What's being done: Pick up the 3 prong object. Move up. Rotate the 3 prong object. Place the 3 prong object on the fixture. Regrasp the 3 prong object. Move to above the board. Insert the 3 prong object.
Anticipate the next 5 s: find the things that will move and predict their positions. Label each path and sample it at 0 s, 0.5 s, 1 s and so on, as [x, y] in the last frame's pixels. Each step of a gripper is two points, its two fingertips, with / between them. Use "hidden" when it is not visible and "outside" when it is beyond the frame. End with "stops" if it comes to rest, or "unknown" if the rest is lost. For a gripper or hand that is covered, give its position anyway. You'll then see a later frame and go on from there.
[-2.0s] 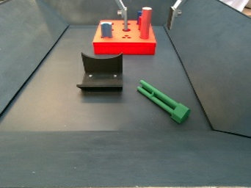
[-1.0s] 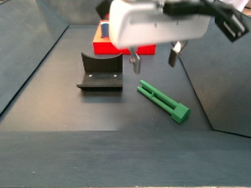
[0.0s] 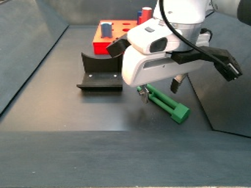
green three-prong object: [165, 102] [165, 102] [165, 102] [165, 101] [164, 100] [165, 100] [166, 87] [166, 67] [165, 62] [162, 62] [159, 61]
gripper: [146, 100]/[171, 92] [147, 104]/[172, 96] [148, 105]/[172, 96] [154, 102]/[165, 98] [153, 100]/[164, 96] [153, 99]/[164, 95] [155, 87]/[167, 83] [153, 67]/[165, 64] [153, 61]/[167, 60] [152, 60]/[167, 62] [153, 59]/[167, 63]

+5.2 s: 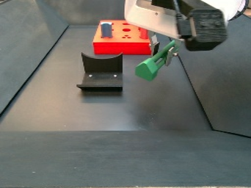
green three-prong object: [158, 61] [158, 59] [158, 58] [158, 57] [159, 56] [160, 57] [161, 58] [161, 57] [161, 63] [159, 73] [157, 79]
gripper: [153, 58]/[167, 64] [155, 57]/[165, 65] [157, 57]/[163, 65] [159, 57]/[160, 65] [162, 58]/[158, 64] [164, 58]/[155, 64] [166, 60]/[154, 62] [167, 61]/[153, 61] [167, 66]/[153, 66] [164, 80]/[151, 80] [166, 89]/[143, 89]

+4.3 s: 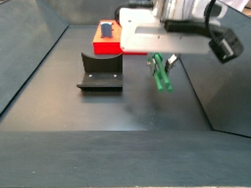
green three-prong object: [160, 71] [158, 77] [156, 82] [155, 87] stops
gripper: [165, 75]/[152, 75] [162, 87]/[150, 87] [169, 86]/[141, 85] [173, 71]/[142, 70] [176, 57]/[145, 59] [172, 58]/[147, 66] [167, 56]/[151, 69] [162, 55]/[157, 71] [157, 54]/[164, 72] [152, 54]/[169, 71] [148, 55]/[174, 70]

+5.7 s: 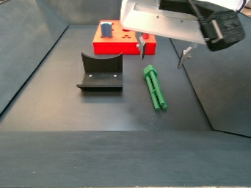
green three-prong object: [155, 87] [155, 87] [155, 87] [155, 87] [156, 85] [158, 76] [161, 59] [166, 37] [157, 28] [138, 28] [122, 25]
gripper: [144, 59]/[176, 66] [143, 61]/[176, 63] [144, 71]/[174, 73] [142, 84]/[171, 86] [149, 90]/[161, 91] [150, 79]/[163, 79] [151, 64]/[166, 65] [155, 44]/[171, 45] [151, 31]/[167, 32] [131, 32]/[145, 33] [114, 33]/[128, 34]

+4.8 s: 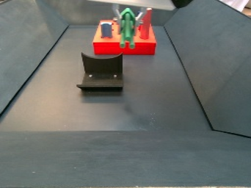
green three-prong object: [127, 27] [115, 22] [102, 16] [101, 15] [102, 24] [103, 43] [102, 59] stops
gripper: [120, 32]/[134, 34] [105, 33]/[119, 34] [92, 20]/[107, 21] [93, 17]/[108, 18] [94, 19]/[109, 20] [95, 46]/[109, 45] [95, 63]/[108, 63] [87, 61]/[114, 61] [83, 42]/[113, 42] [79, 20]/[111, 20] outside

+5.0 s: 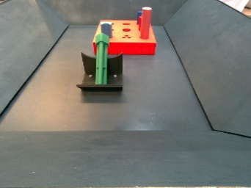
green three-prong object: [102, 59] [102, 59] [102, 59] [102, 59] [102, 59] [102, 59] [102, 59] [102, 59] [101, 58] [100, 53] [93, 37]
gripper: outside outside outside outside outside outside [84, 9]/[116, 6] [87, 34]/[116, 31] [90, 52]/[116, 50] [95, 49]/[107, 48] [88, 28]/[102, 28]

